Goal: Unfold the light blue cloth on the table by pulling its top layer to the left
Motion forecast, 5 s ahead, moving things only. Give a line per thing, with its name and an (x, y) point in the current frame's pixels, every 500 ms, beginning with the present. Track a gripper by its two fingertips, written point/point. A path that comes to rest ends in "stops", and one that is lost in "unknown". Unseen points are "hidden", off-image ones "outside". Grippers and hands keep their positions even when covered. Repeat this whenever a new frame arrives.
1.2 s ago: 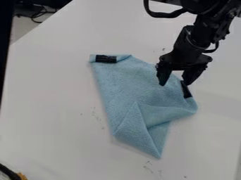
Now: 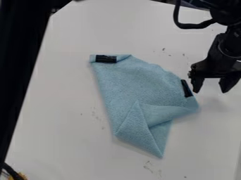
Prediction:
light blue cloth: (140, 98) (140, 98) (140, 98) (140, 99) (140, 99) (140, 99) (139, 101) (127, 105) (108, 110) (93, 114) (86, 116)
black robot gripper: (196, 93)/(224, 92) (189, 93)/(214, 92) (181, 93)/(205, 92) (172, 88)/(192, 87) (163, 80)/(177, 80) (154, 72)/(162, 72) (121, 71)/(126, 70) (79, 85)/(83, 83) (53, 103)/(58, 98) (33, 117)/(39, 110) (17, 112)/(31, 104)

